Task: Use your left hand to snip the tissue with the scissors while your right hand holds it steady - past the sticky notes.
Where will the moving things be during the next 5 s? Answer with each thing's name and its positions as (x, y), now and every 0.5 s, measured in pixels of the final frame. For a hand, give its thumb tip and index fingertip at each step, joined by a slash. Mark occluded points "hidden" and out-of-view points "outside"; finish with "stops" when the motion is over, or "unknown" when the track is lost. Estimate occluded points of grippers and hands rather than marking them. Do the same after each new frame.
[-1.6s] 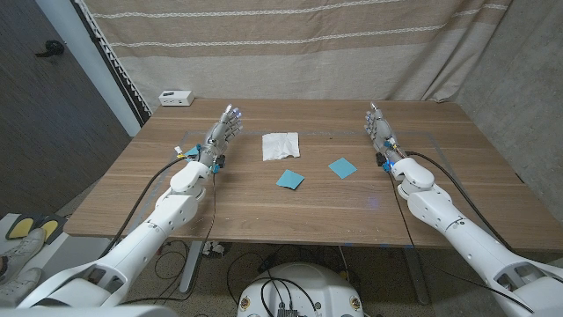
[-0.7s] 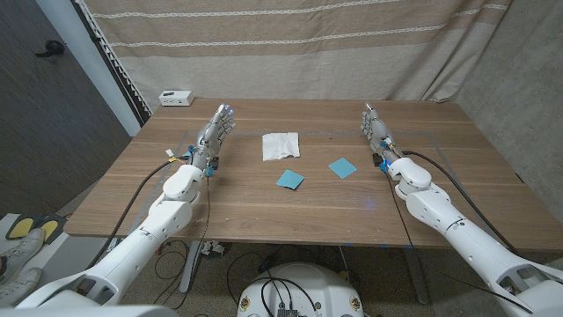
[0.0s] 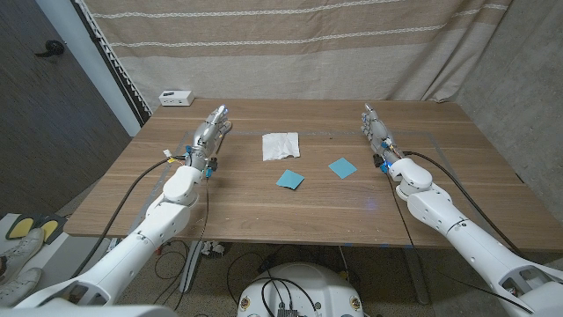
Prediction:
left robot hand: (223, 106)/(225, 108) (227, 108)/(225, 108) (231, 109)/(224, 108) (231, 110)/(221, 107) (230, 109)/(218, 104) (228, 110)/(214, 102) (227, 111)/(213, 101) (227, 112)/(214, 100) (228, 113)/(215, 100) (228, 114)/(217, 99) (229, 117)/(220, 98)

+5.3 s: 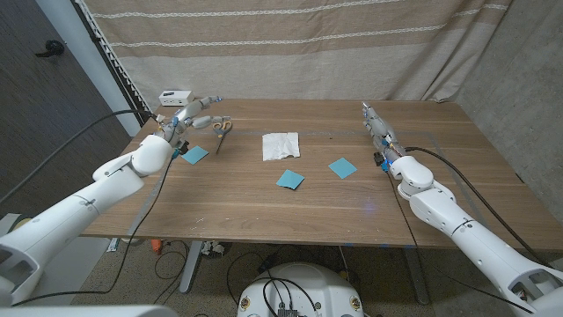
left robot hand: (230, 118)/(222, 98) (228, 122)/(224, 99) (227, 125)/(227, 100) (226, 129)/(230, 101) (226, 130)/(230, 102) (225, 130)/(229, 102) (223, 132)/(230, 104) (221, 133)/(230, 106) (219, 134)/(230, 108) (217, 136)/(230, 111) (215, 138)/(230, 115)

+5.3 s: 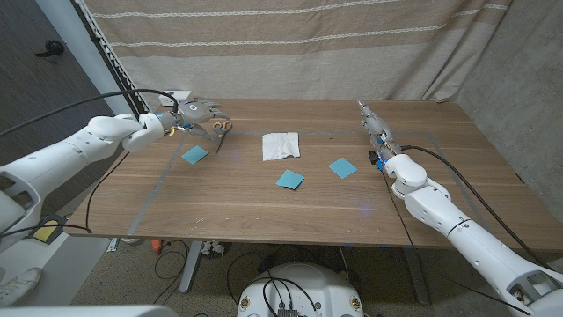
left robot hand: (214, 139)/(230, 117) (214, 141)/(230, 119) (214, 142)/(230, 121) (214, 143)/(231, 123) (213, 143)/(230, 125) (213, 144)/(230, 126) (213, 145)/(230, 127) (214, 146)/(230, 129) (217, 144)/(230, 131) stops

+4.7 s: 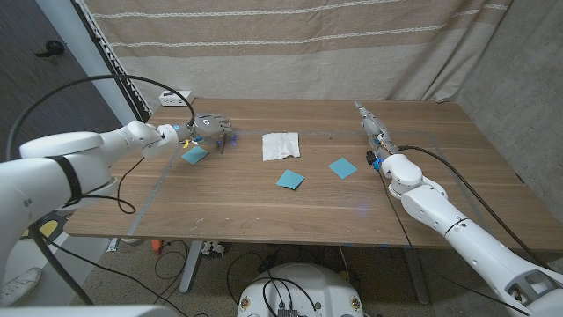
robot's left hand: (224, 140) (227, 141) (225, 141) (223, 140) (223, 142) (225, 145) (226, 148) (219, 152) (217, 152) (225, 152) (225, 138)

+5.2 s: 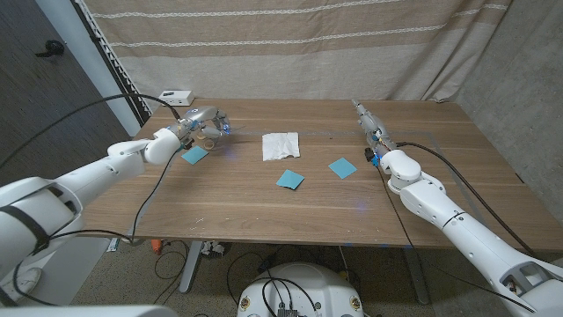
scissors with beige handles: (216, 136) (218, 127) (218, 122) (219, 118) (221, 114) (230, 110) (238, 109) (245, 109) (249, 108) (253, 107) (260, 107)
left robot hand: (221, 135)/(227, 129) (222, 125)/(226, 121) (222, 120)/(224, 114) (222, 114)/(224, 109) (222, 109)/(225, 103) (227, 104)/(231, 99) (232, 101)/(237, 98) (238, 101)/(243, 98) (242, 100)/(247, 97) (245, 100)/(249, 97) (251, 100)/(255, 97)

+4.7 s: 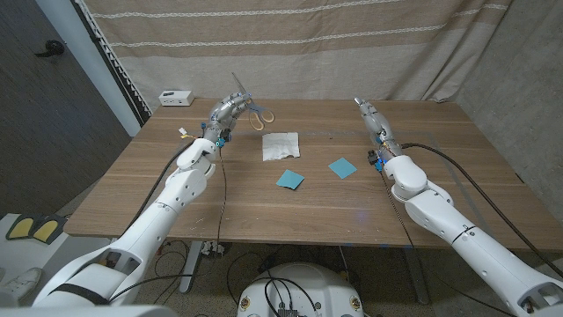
scissors with beige handles: (255, 107) (263, 107) (271, 107) (279, 107) (284, 109) (286, 109) (287, 108) (289, 106) (289, 105) stops
left robot hand: (246, 100)/(251, 97) (254, 100)/(258, 96) (262, 99)/(265, 96) (270, 100)/(272, 97) (274, 102)/(276, 99) (276, 103)/(278, 100) (277, 102)/(279, 100) (278, 101)/(280, 98) stops
right robot hand: (355, 99)/(360, 101) (354, 101)/(359, 103) (353, 104)/(357, 104) (348, 105)/(353, 105) (345, 107)/(351, 104) (341, 109)/(348, 105) (336, 112)/(344, 105) (331, 113)/(342, 102) (327, 113)/(340, 100) (323, 113)/(332, 100) (318, 113)/(327, 99)

